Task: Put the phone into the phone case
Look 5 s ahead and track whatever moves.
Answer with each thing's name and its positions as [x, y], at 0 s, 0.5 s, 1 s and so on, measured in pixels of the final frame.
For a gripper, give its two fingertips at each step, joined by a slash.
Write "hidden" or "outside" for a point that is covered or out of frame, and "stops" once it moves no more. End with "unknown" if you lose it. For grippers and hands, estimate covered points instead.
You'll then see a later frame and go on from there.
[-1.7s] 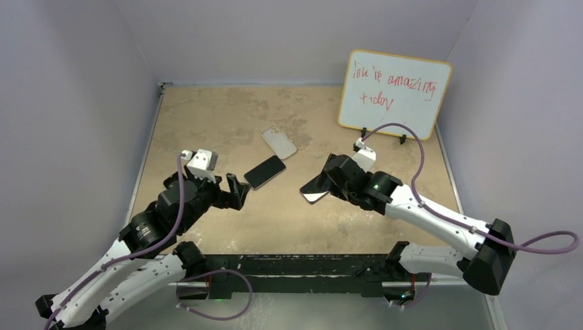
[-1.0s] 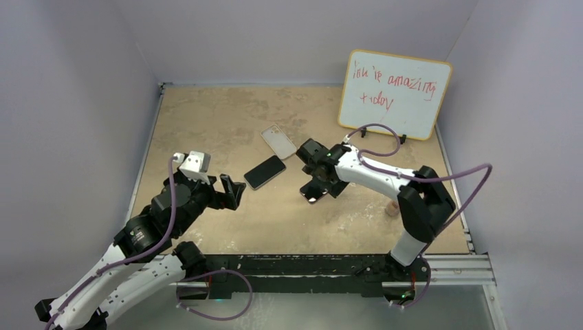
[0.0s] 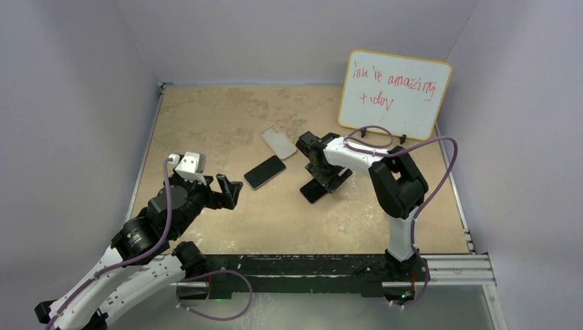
black phone with pale rim: [321, 186] [325, 191] [333, 198] [335, 200] [335, 201] [335, 201] [337, 202] [334, 203] [331, 204] [321, 206] [306, 204]
pale translucent phone case: [279, 142] [279, 142] [279, 142] [279, 142] [279, 142] [280, 143] [283, 143] [283, 172] [282, 206] [286, 216] [287, 218]
robot's left gripper: [214, 176]/[242, 182] [218, 178]/[244, 180] [239, 160]/[261, 159] [256, 149]/[267, 145] [262, 143]/[271, 140] [266, 143]/[271, 141] [273, 140]/[273, 139] [268, 145]/[268, 145] [272, 198]/[273, 198] [277, 208]/[279, 208] [255, 188]/[276, 186]
robot's right gripper: [317, 176]/[332, 190] [322, 183]/[337, 194] [327, 192]/[345, 198] [327, 196]/[345, 199] [326, 194]/[345, 197] [326, 196]/[345, 199] [328, 196]/[346, 199] [328, 199]/[347, 202] [322, 199]/[340, 201] [312, 201]/[330, 204] [298, 199]/[314, 202]

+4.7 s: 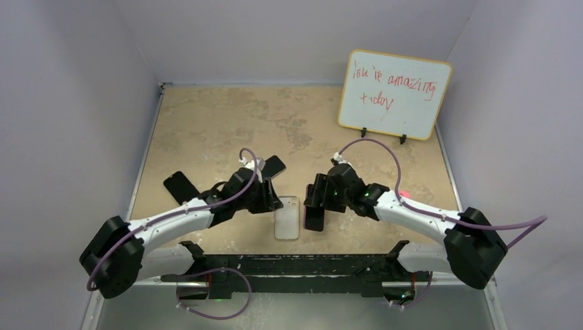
black phone with pale rim: [315, 208] [300, 202] [284, 210] [287, 214] stops
robot's left gripper: [272, 205]/[281, 204] [240, 184]/[263, 180] [224, 188]/[248, 184] [222, 189]/[247, 185] [222, 189]/[247, 185] [230, 192]/[253, 189] [256, 204]/[270, 203] [272, 210]/[278, 210] [277, 212]/[280, 212] stops
robot's right gripper: [306, 202]/[323, 206] [292, 196]/[308, 200] [276, 205]/[293, 206] [278, 210]/[296, 211] [277, 210]/[297, 212] [277, 207]/[298, 209] [294, 211]/[306, 211] [296, 212]/[305, 213] [292, 212]/[300, 214] stops

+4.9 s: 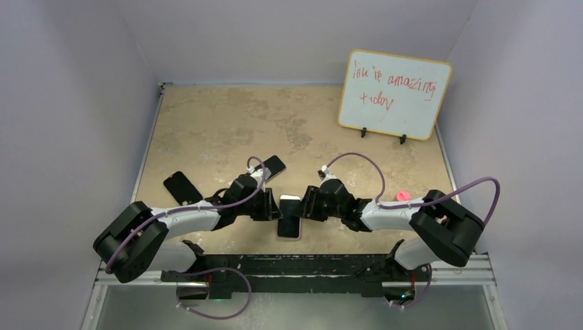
robot's left gripper: [278, 215]/[282, 215] [279, 216]/[281, 216] [278, 217]/[280, 217] [278, 217]/[280, 217] [278, 217]/[279, 217] [277, 217]/[278, 217] [274, 216]/[283, 215] [276, 191]/[288, 196] [278, 193]/[287, 200] [284, 197]/[286, 201] [284, 196]/[285, 197]

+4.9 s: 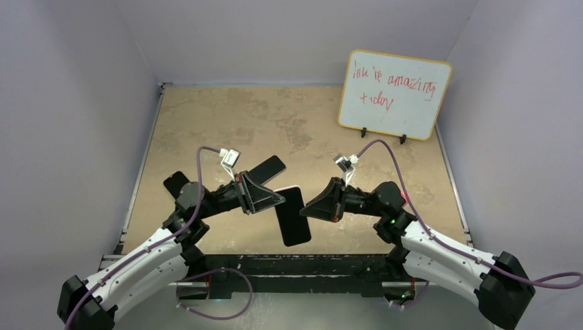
black phone with pale rim: [292, 216] [293, 203] [298, 184] [299, 183] [295, 191] [290, 196] stops
pale translucent phone case: [292, 216] [293, 203] [298, 184] [299, 183] [295, 191] [290, 196] stops
robot's left gripper: [285, 196]/[285, 197] [283, 194]/[286, 197] [287, 204]/[290, 205] [288, 204]/[288, 204] [284, 202]/[288, 203] [288, 200]/[289, 200] [284, 192]/[285, 193] [282, 192]/[283, 192] [278, 185]/[281, 185] [277, 177]/[278, 177] [274, 176]/[278, 175]
robot's right gripper: [300, 209]/[300, 209] [301, 199]/[301, 199] [307, 181]/[307, 181] [308, 181]/[308, 181] [302, 189]/[302, 189] [297, 196]/[298, 195] [297, 206]/[298, 204] [295, 207]/[295, 207] stops

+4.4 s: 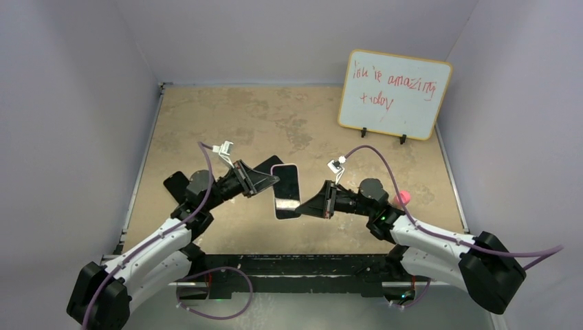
black phone with pale rim: [286, 191] [287, 192] [288, 193] [290, 193] [305, 181] [316, 183] [320, 185] stops
pale translucent phone case: [286, 191] [287, 192] [288, 193] [290, 193] [305, 181] [316, 184] [320, 186] stops
black phone case: [183, 190] [183, 190] [183, 190] [183, 190] [183, 190] [183, 190] [183, 190] [183, 190] [190, 185] [224, 182] [269, 202]
robot's left gripper: [277, 177]/[277, 177] [273, 176]/[277, 175] [277, 171]/[278, 171] [269, 179]/[280, 176] [257, 178]/[276, 175] [214, 185]/[236, 175] [192, 197]/[211, 183] [194, 199]/[205, 191] [206, 190]/[207, 190] [233, 187]/[234, 187] [276, 215]/[277, 215]
robot's right gripper: [296, 210]/[296, 210] [296, 210]/[297, 210] [296, 211]/[296, 211] [299, 208]/[299, 208] [311, 194]/[311, 194] [321, 195]/[324, 196] [317, 186]/[335, 194] [316, 181]/[337, 188] stops

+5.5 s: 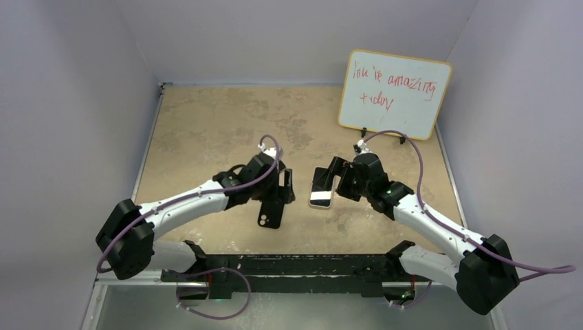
black phone with grey rim: [265, 172] [265, 172] [265, 172] [265, 172] [265, 172] [264, 174] [262, 176] [261, 177] [266, 178] [269, 182] [270, 184]
robot's left gripper: [272, 195]/[293, 197] [263, 166]/[286, 172] [265, 162]/[285, 172] [260, 164]/[277, 177] [259, 165]/[275, 177] [258, 165]/[274, 178] [259, 169]/[273, 179] [250, 171]/[267, 178] [260, 176]/[276, 176] [263, 182]/[278, 181] [265, 183]/[280, 183]
robot's right gripper: [317, 183]/[337, 190] [317, 185]/[337, 191] [318, 184]/[338, 190] [318, 185]/[338, 191] [319, 184]/[339, 190] [318, 184]/[338, 190] [318, 185]/[337, 191] [316, 187]/[333, 193] [302, 191]/[312, 195] [293, 165]/[300, 170] [286, 168]/[292, 172]

